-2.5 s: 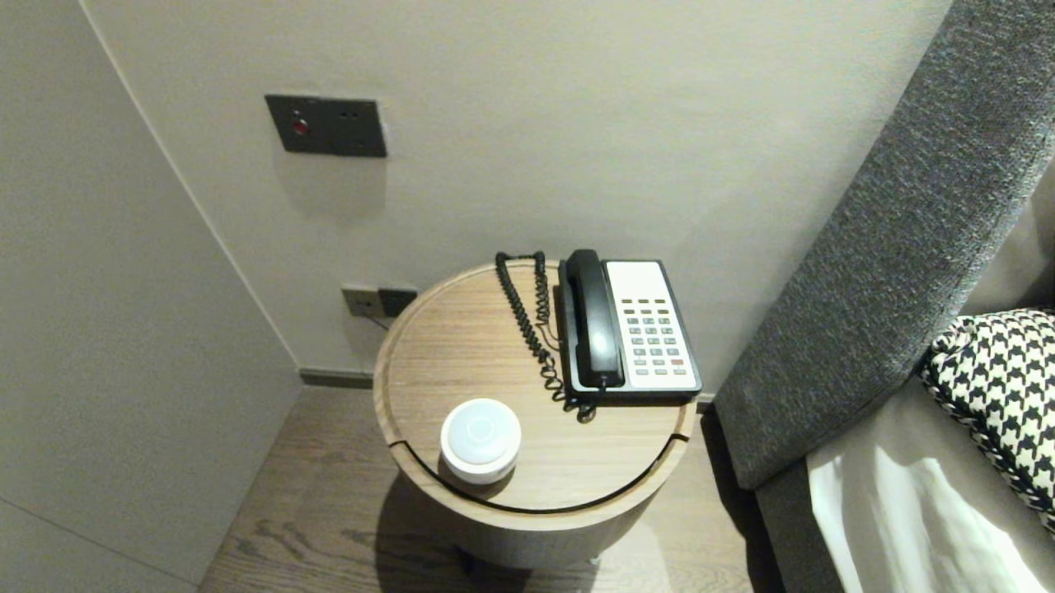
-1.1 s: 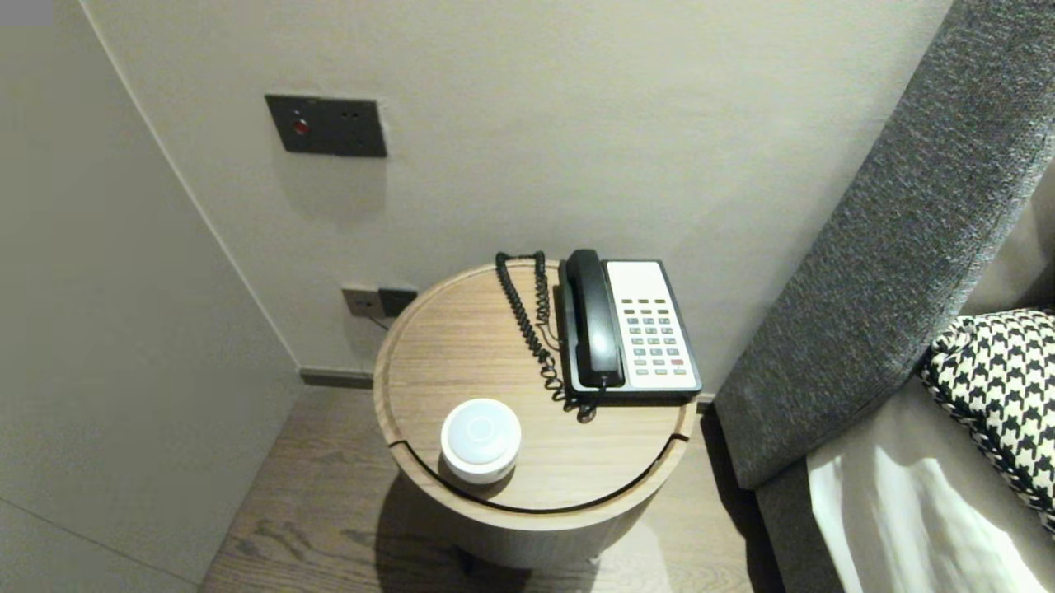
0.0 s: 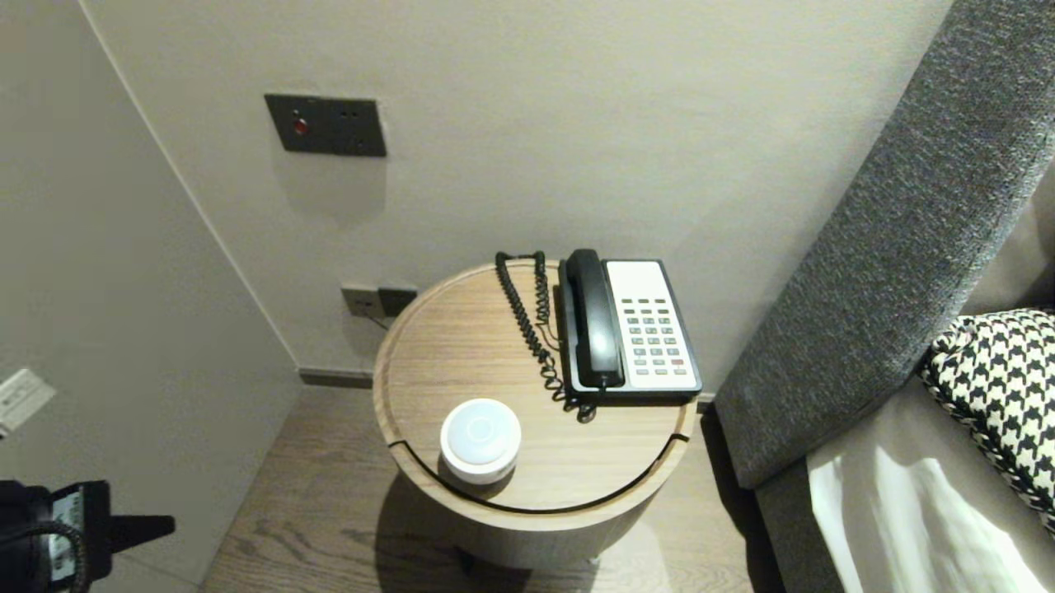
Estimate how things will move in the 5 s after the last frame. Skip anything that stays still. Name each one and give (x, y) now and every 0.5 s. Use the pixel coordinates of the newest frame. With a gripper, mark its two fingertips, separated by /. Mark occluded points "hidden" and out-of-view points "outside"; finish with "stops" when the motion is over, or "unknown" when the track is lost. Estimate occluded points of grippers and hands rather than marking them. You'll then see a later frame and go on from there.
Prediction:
curved wooden drawer: (537, 450) (537, 450) (537, 450) (537, 450) (538, 456) (539, 478) (542, 511) (543, 532) (545, 555) (547, 576) (547, 585)
robot's left gripper: (170, 526)/(172, 525) (298, 465)/(299, 464) (391, 431)/(393, 430) (426, 426)/(428, 425) (430, 446)/(431, 445) (417, 480)/(418, 479) (400, 512)/(402, 511) (396, 539)/(398, 538) (403, 576)/(404, 575) outside outside

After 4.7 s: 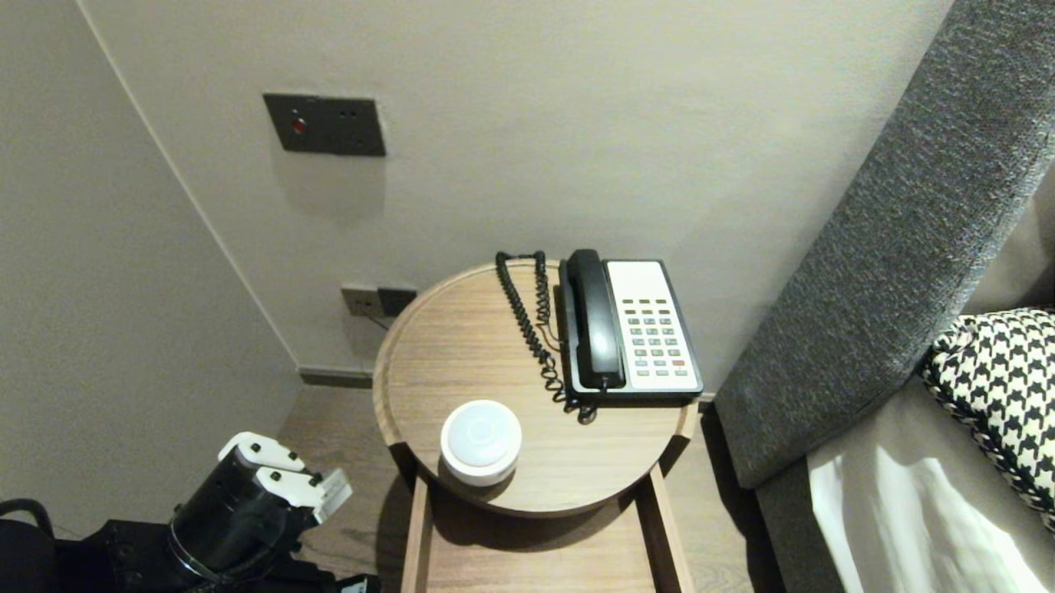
robot's left gripper: outside outside outside (379, 503)/(381, 503) (295, 393)/(297, 392) (343, 312)/(345, 312) (443, 346)/(452, 347) (428, 366)/(495, 373) (437, 371)/(525, 385) (439, 403)/(532, 418) (447, 415)/(542, 433)

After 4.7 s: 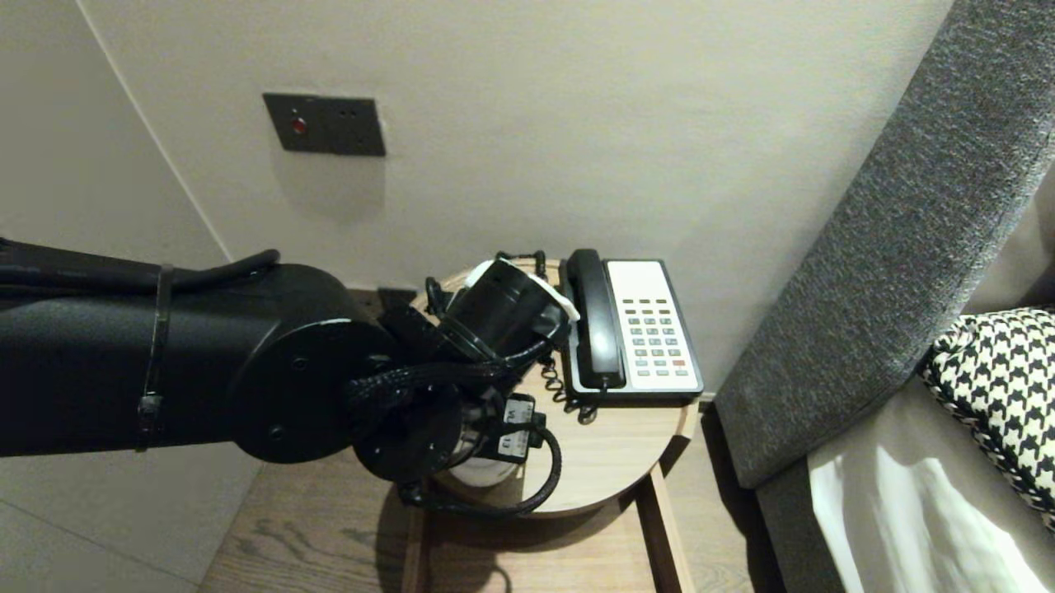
white round container: (480, 441) (480, 441) (480, 441) (479, 446) (476, 466) (473, 486) (467, 539) (462, 591) hidden hidden hidden
robot's left gripper: (440, 410)/(535, 427) (446, 421)/(541, 440) (446, 429)/(540, 448) (443, 435)/(535, 453) (452, 436)/(525, 450) (450, 452)/(530, 471) (423, 550)/outside (436, 585)/outside outside outside (485, 577)/outside

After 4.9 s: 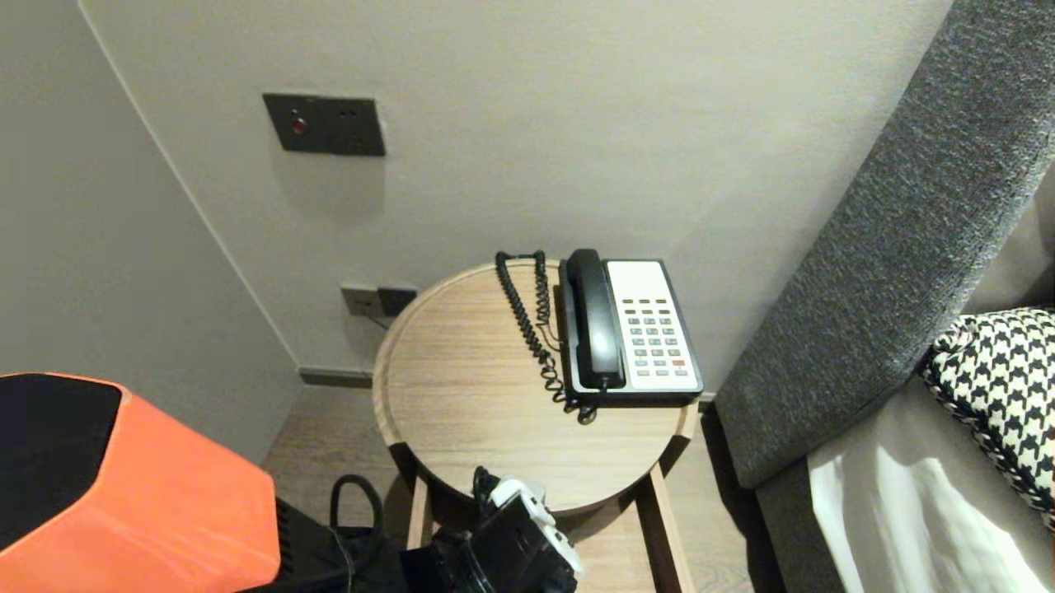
robot's left gripper: (483, 579)/outside (486, 579)/outside (484, 581)/outside (487, 564)/outside (494, 523)/(584, 569) (466, 444)/(565, 480) (413, 414)/(481, 433) (379, 498)/(381, 499) outside outside outside

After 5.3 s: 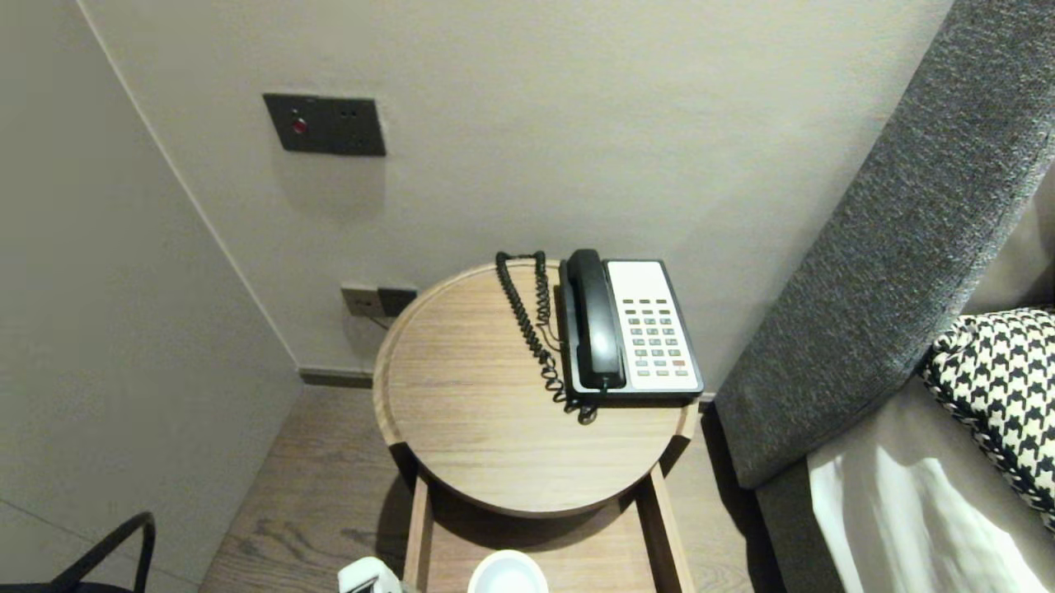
white round container: (508, 590) (509, 588) (508, 562) (505, 518) hidden hidden hidden hidden hidden hidden hidden
curved wooden drawer: (547, 585) (547, 584) (546, 569) (543, 530) (541, 495) (538, 468) (537, 458) stops
robot's left gripper: outside outside outside outside outside (501, 571)/(502, 572) (498, 543)/(499, 544) (493, 531)/(494, 532) (492, 523)/(494, 524) (485, 490)/(487, 491) (373, 440)/(375, 440)

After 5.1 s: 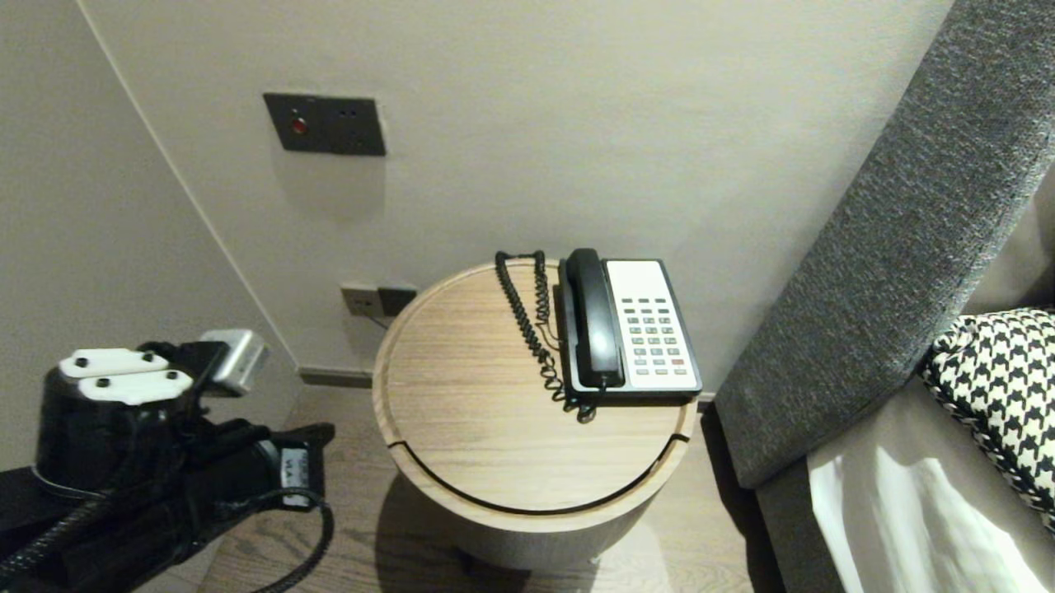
robot's left gripper: (332, 433)/(334, 433) (187, 478)/(189, 477) (95, 586)/(98, 586) outside outside outside outside outside stops

